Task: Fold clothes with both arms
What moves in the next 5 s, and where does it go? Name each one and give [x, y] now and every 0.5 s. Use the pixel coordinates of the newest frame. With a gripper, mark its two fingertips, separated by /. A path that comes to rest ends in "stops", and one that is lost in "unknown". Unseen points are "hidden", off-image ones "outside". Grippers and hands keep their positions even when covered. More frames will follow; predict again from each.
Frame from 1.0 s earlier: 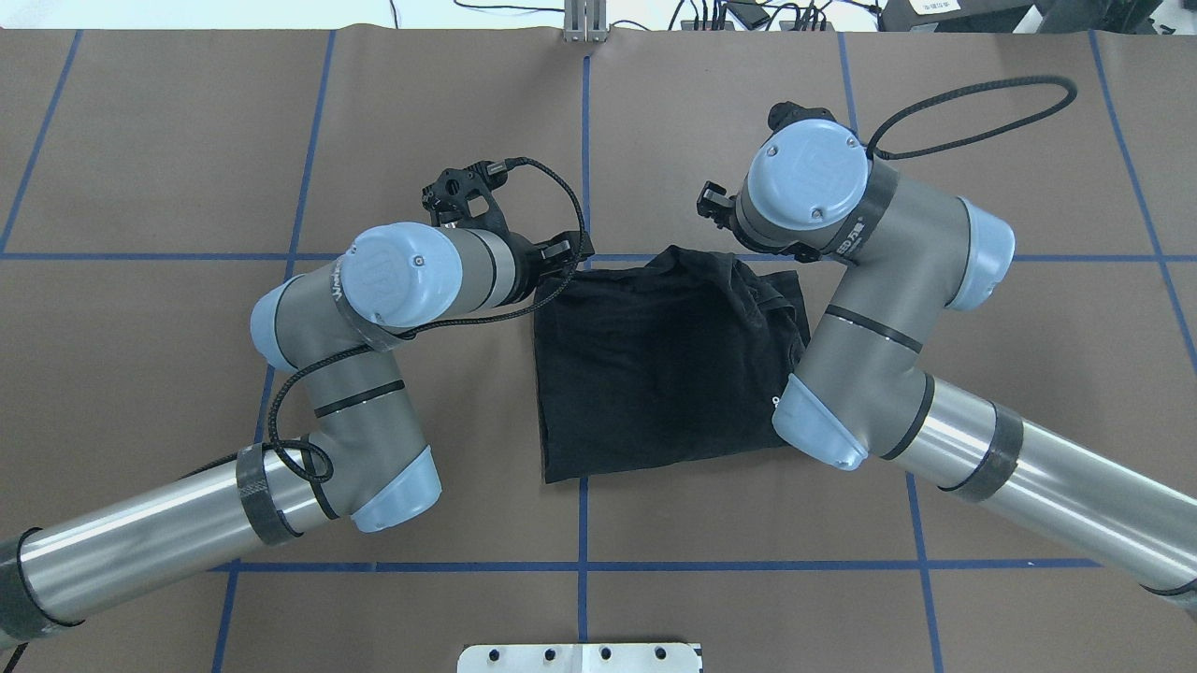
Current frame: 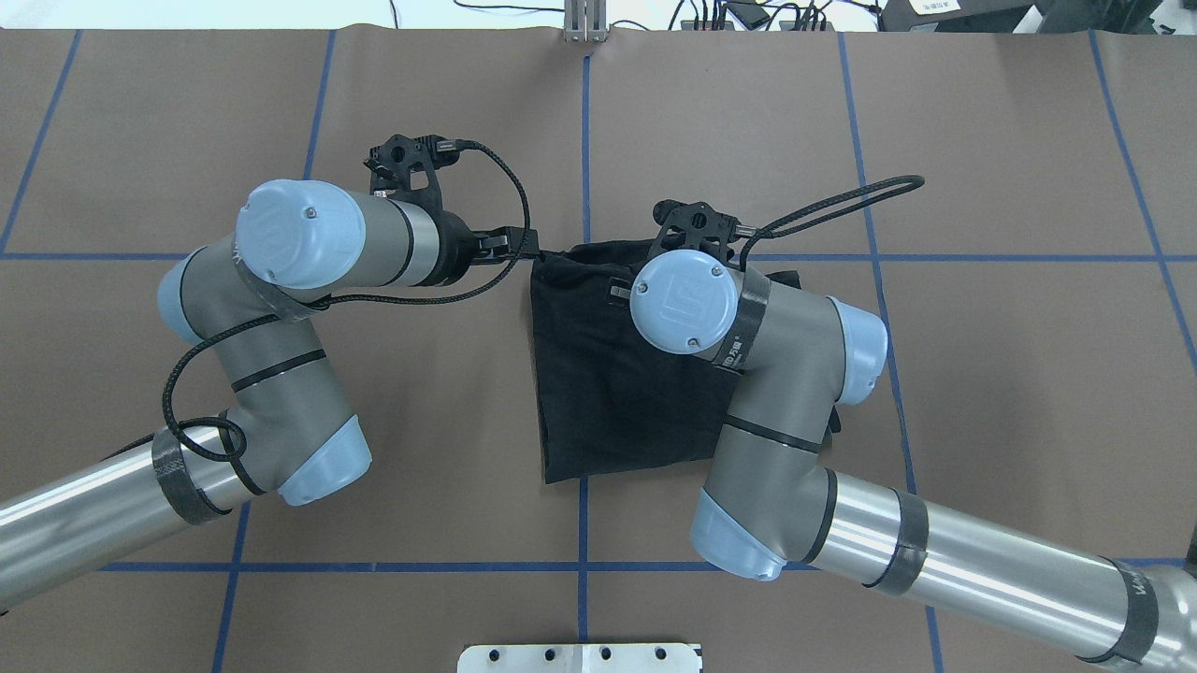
black folded garment: [671, 359] [676, 354] [681, 350] [721, 310] [752, 273] stops
robot's left gripper: [467, 257]/[532, 248] [466, 258]/[531, 249] [456, 262]/[520, 254] [458, 260]/[523, 251] [458, 259]/[523, 250] [451, 266]/[516, 257] [400, 253]/[471, 258] [175, 188]/[256, 203] outside outside outside
robot's right gripper: [636, 299]/[702, 316] [661, 300]/[699, 307] [688, 321]/[689, 321] [749, 266]/[749, 266] [771, 206]/[773, 206] [757, 193]/[815, 194] [813, 160]/[884, 157] [1044, 171]/[1120, 162] outside outside outside

